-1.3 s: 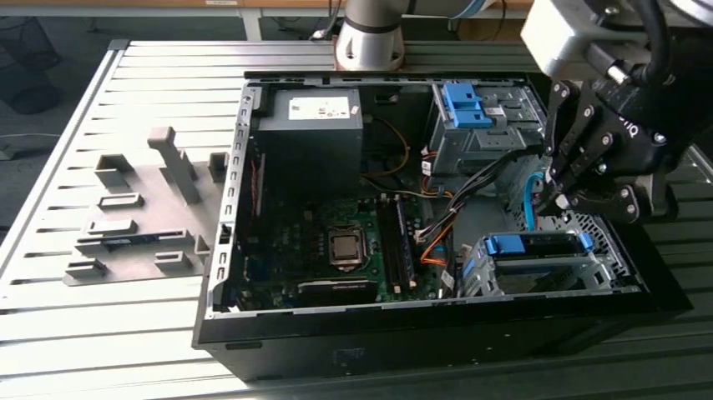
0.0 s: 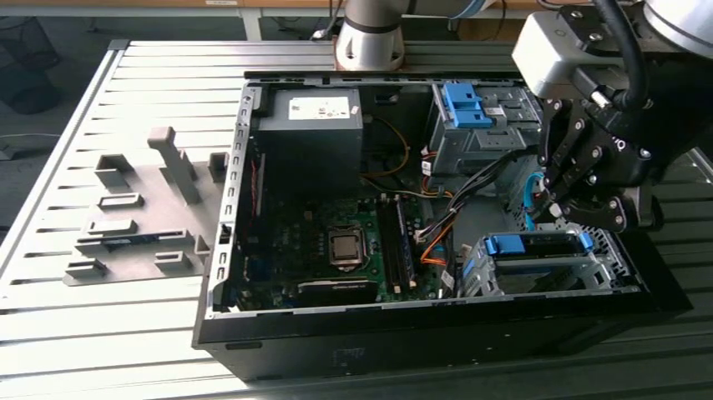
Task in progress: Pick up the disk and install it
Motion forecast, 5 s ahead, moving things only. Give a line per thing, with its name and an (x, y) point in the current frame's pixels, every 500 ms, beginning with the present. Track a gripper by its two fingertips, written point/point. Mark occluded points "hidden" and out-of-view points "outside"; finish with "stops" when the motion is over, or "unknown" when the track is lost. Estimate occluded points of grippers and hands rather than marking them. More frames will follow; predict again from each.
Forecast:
gripper: (540, 216)/(540, 217) (536, 221)/(537, 222) (536, 221)/(536, 222) (536, 221)/(536, 222) (537, 221)/(537, 222) (549, 220)/(550, 220) (559, 219)/(560, 219) (561, 219)/(561, 219) (561, 219)/(561, 219) (561, 218)/(562, 219) (569, 215)/(569, 216)

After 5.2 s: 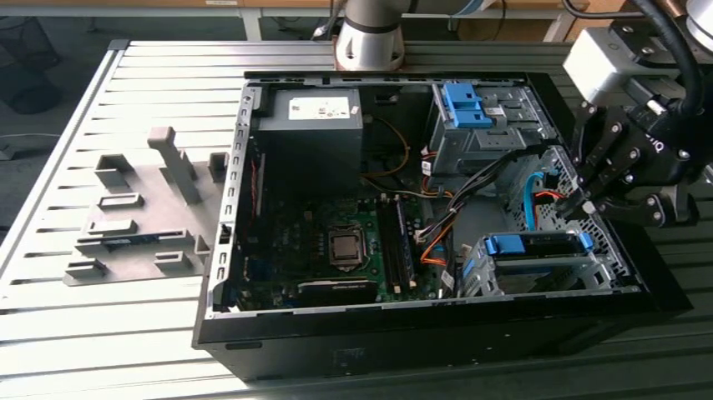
gripper: (572, 213)/(572, 214) (573, 210)/(573, 210) (570, 206)/(570, 206) (562, 199)/(565, 205) (559, 194)/(565, 206) (558, 194)/(564, 205) (559, 194)/(565, 205) (560, 194)/(566, 205) (561, 196)/(566, 206) stops

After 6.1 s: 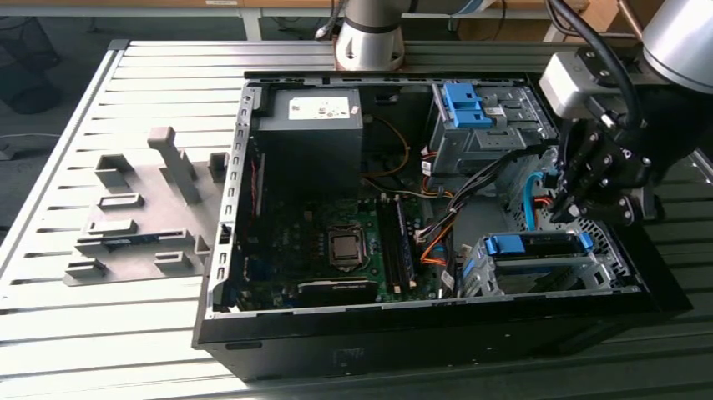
gripper: (559, 212)/(561, 217) (558, 217)/(560, 221) (557, 220)/(559, 225) (558, 223)/(560, 228) stops

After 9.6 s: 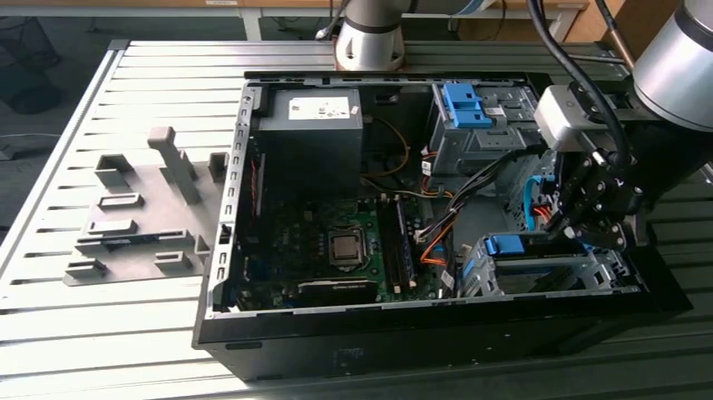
gripper: (554, 232)/(557, 237) (554, 231)/(557, 239) (556, 226)/(561, 237) (558, 224)/(563, 235) (560, 228)/(561, 230) (561, 229)/(561, 229) (561, 228)/(561, 229) (561, 228)/(561, 229) (558, 228)/(558, 229) (553, 228)/(554, 228) (562, 216)/(562, 216)

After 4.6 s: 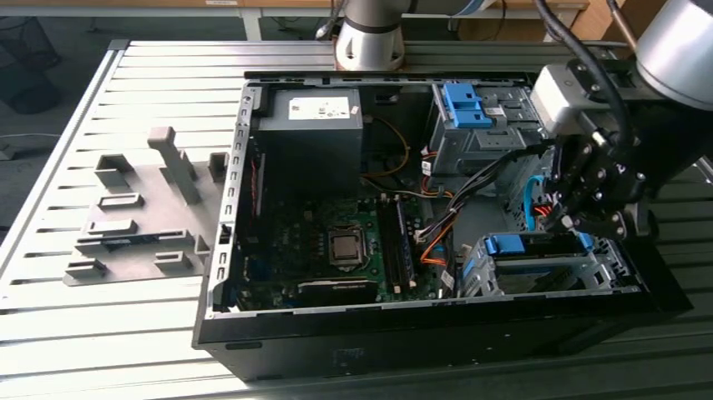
gripper: (555, 226)/(555, 226) (563, 214)/(563, 215) (557, 213)/(558, 214) (560, 208)/(560, 208) (565, 198)/(565, 198) (563, 189)/(563, 189) (558, 180)/(558, 181) (556, 181)/(557, 181) (553, 178)/(556, 184) (552, 177)/(555, 183) (551, 173)/(557, 185)

